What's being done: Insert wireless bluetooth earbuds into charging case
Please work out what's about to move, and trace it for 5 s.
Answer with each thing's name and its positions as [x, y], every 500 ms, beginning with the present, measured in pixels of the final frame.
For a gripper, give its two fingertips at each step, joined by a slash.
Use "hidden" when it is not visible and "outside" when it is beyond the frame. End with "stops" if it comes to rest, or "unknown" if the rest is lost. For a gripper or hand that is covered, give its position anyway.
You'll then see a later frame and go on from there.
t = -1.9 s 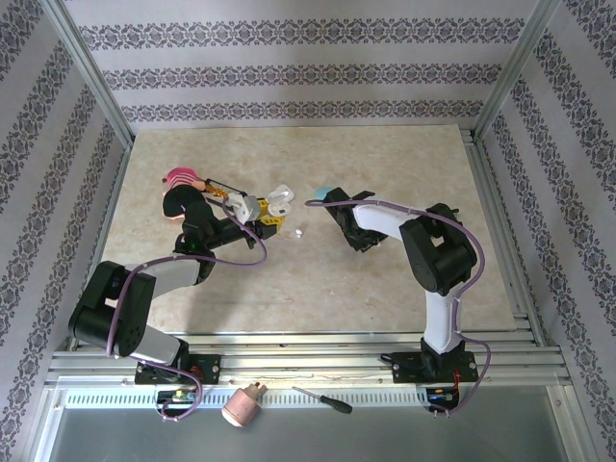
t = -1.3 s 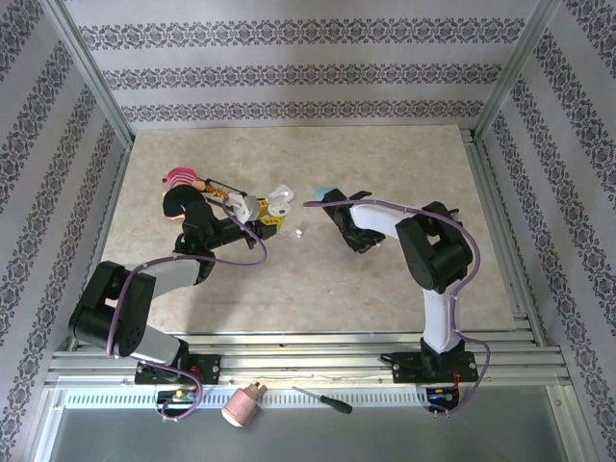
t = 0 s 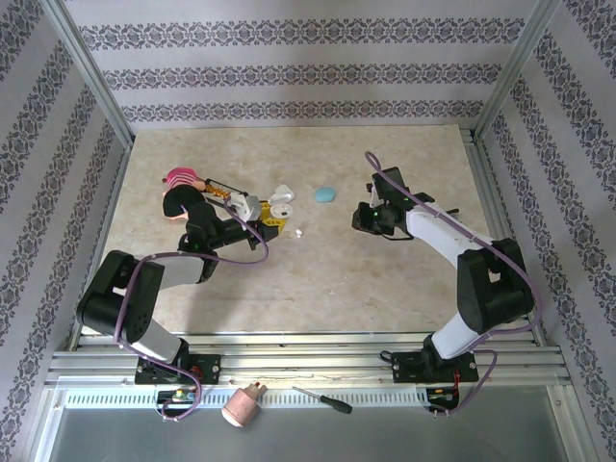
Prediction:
white oval charging case: [281, 206] [282, 208] [284, 209] [285, 211] [284, 209] [278, 207] [267, 203] [261, 201] stops
white earbud: hidden hidden hidden [290, 214] [289, 213] [282, 211] [272, 207] [267, 205] stops
robot's left gripper: [281, 208]/[285, 218] [284, 211]/[288, 221] [286, 212]/[289, 223] [288, 212]/[290, 223] [288, 212]/[290, 222] [272, 201]/[276, 210] [261, 204]/[267, 213] stops
robot's right gripper: [354, 224]/[358, 225] [330, 218]/[334, 218] [300, 211]/[303, 210] [293, 213]/[296, 211] [290, 215]/[298, 210] [311, 210]/[324, 204] [300, 218]/[312, 219] [292, 220]/[302, 222] [291, 228]/[301, 230] stops

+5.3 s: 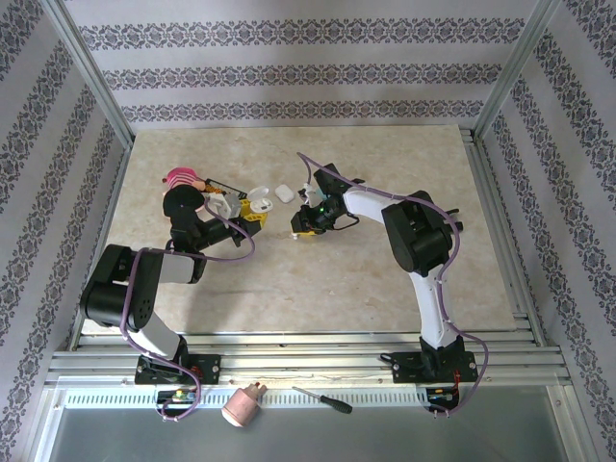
white earbud: [295, 236] [298, 236] [302, 221] [290, 207] [270, 201] hidden hidden hidden hidden hidden hidden
robot's right gripper: [292, 233]/[298, 233] [294, 233]/[298, 233] [300, 221]/[305, 221] [286, 199]/[291, 198] [266, 195]/[270, 194] [260, 202]/[264, 201] [257, 201]/[261, 200] [261, 197]/[265, 196] [261, 196]/[265, 195] [260, 200]/[264, 199] [264, 201]/[278, 197]

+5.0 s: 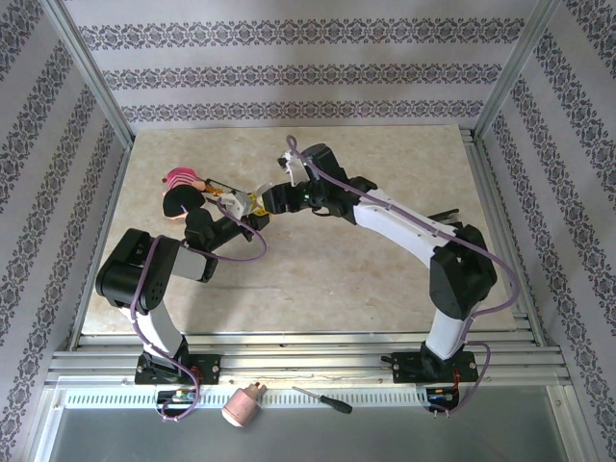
white oval charging case: [264, 195] [266, 198] [267, 198] [267, 196] [267, 194] [269, 192] [283, 196] [302, 208] [309, 221] stops
robot's left gripper: [265, 197]/[272, 205] [270, 200]/[276, 209] [269, 200]/[275, 209] [267, 196]/[273, 204] [267, 192]/[274, 200] [268, 189]/[274, 198] [263, 189]/[279, 212] [267, 203]/[283, 233] [277, 210]/[289, 240] [258, 204]/[278, 230] [201, 205]/[234, 216]
robot's right gripper: [263, 201]/[278, 197] [268, 176]/[287, 173] [270, 187]/[288, 186] [274, 194]/[286, 201] [270, 190]/[274, 199] [271, 190]/[272, 194] [287, 189]/[289, 192] [306, 207]/[309, 210] [309, 217]/[316, 221] [325, 197]/[346, 207] [384, 198]/[417, 201]

